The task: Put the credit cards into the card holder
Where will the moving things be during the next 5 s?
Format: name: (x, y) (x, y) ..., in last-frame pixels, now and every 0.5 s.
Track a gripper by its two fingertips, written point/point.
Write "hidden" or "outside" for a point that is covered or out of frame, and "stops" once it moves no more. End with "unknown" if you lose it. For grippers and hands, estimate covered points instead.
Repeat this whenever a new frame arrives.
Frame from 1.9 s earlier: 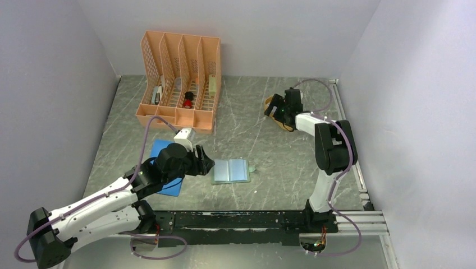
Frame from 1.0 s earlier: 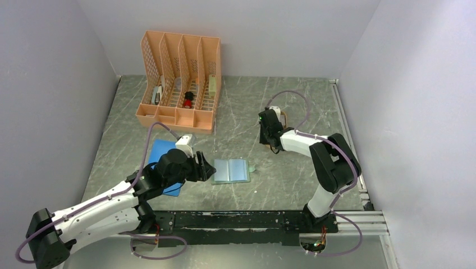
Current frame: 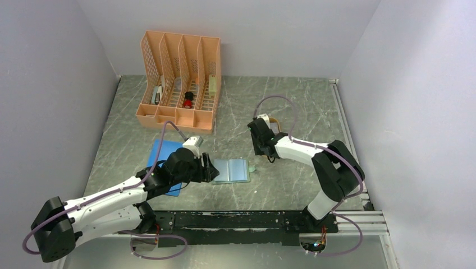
yellow oval tray: (271, 137) (271, 137) (271, 137) (271, 137) (264, 139) (261, 139) (261, 139) (261, 139) (256, 132) stops
grey credit card: (271, 129) hidden hidden hidden hidden hidden (259, 132) (259, 132) (250, 126) stops
robot's right gripper: (259, 149)/(266, 148) (249, 130)/(262, 130) (252, 126)/(260, 126) (255, 127)/(258, 127) (249, 131)/(249, 131) (245, 133)/(253, 131) (267, 150)/(279, 158) (273, 152)/(277, 155) (274, 139)/(277, 140) (274, 132)/(285, 133) (256, 112)/(270, 117)

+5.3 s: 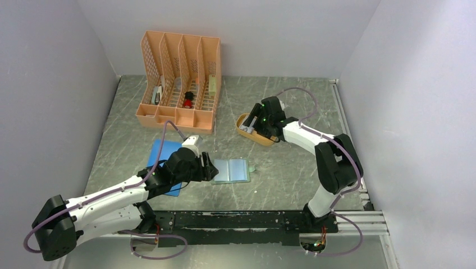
grey credit card: (248, 124) (248, 124) (249, 124) (250, 124) (250, 124) (249, 123) (249, 123) (240, 139) (236, 164) (234, 171) (233, 171)
robot's right gripper: (244, 123)/(257, 131) (245, 124)/(256, 132) (250, 126)/(254, 129) (254, 128)/(257, 130) (253, 126)/(254, 126) (254, 124)/(254, 124) (253, 118)/(254, 118) (247, 128)/(247, 129) (241, 172)/(241, 172) (236, 170)/(236, 170) (236, 171)/(236, 171)

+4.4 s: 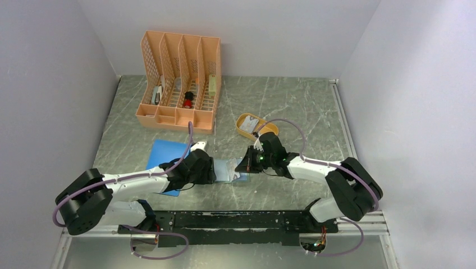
grey credit card: (234, 171) (233, 171) (231, 171) (229, 171) stops
robot's right gripper: (236, 170)/(236, 170) (236, 170)/(236, 170) (233, 171)/(233, 171) (231, 171)/(232, 171) (231, 169)/(231, 169) (228, 171)/(228, 171) (228, 170)/(228, 170) (226, 170)/(226, 170) (224, 172)/(227, 174) (226, 170)/(230, 171) (228, 170)/(229, 170)

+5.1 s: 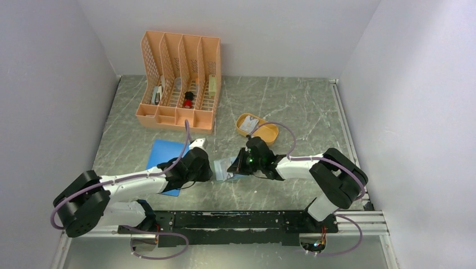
robot's left gripper: (210, 173)/(212, 173) (215, 170)/(217, 170) (219, 173)/(219, 173) (220, 172)/(220, 172) (213, 172)/(213, 172) (213, 173)/(213, 173) (214, 172)/(214, 172) (214, 172)/(214, 172) (220, 167)/(221, 167) (225, 174)/(226, 174) (209, 163)/(222, 163)
robot's right gripper: (228, 170)/(229, 170) (229, 170)/(229, 170) (230, 169)/(230, 169) (228, 169)/(228, 169) (228, 169)/(228, 169) (227, 169)/(227, 169) (224, 169)/(225, 170) (227, 165)/(235, 166) (239, 159)/(245, 160) (248, 158)/(255, 160) (253, 126)/(263, 133)

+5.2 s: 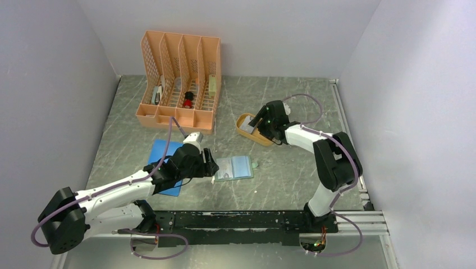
grey credit card: (249, 124) (249, 124) (249, 124) (250, 124) (250, 122) (251, 117) (246, 125) (251, 165) (258, 164) (258, 166) (252, 172)
robot's left gripper: (205, 167)/(218, 167) (204, 168)/(216, 168) (204, 168)/(216, 168) (204, 169)/(216, 168) (204, 169)/(216, 169) (202, 169)/(213, 168) (206, 167)/(218, 167) (224, 170)/(236, 172) (232, 165)/(244, 168) (234, 166)/(237, 166) (235, 166)/(236, 166)
robot's right gripper: (250, 123)/(260, 132) (251, 126)/(257, 131) (253, 127)/(257, 131) (255, 127)/(256, 127) (255, 125)/(255, 125) (254, 111)/(254, 111) (250, 125)/(250, 125) (254, 166)/(255, 166) (261, 164)/(261, 164) (261, 167)/(261, 167) (255, 173)/(255, 173)

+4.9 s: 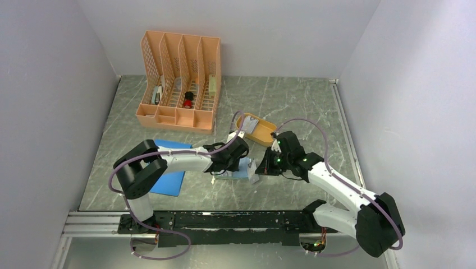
grey credit card: (253, 172) (250, 172) (250, 169) (247, 170) (248, 171) (247, 172) (247, 173) (244, 174) (241, 176) (239, 175) (237, 173)
robot's right gripper: (256, 172)/(256, 172) (253, 173)/(253, 173) (253, 168)/(253, 168) (251, 170)/(251, 171) (251, 172)/(251, 172) (251, 170)/(251, 170) (250, 172)/(250, 172) (246, 175)/(246, 175) (244, 176)/(244, 176) (242, 174)/(242, 174) (241, 173)/(241, 173)

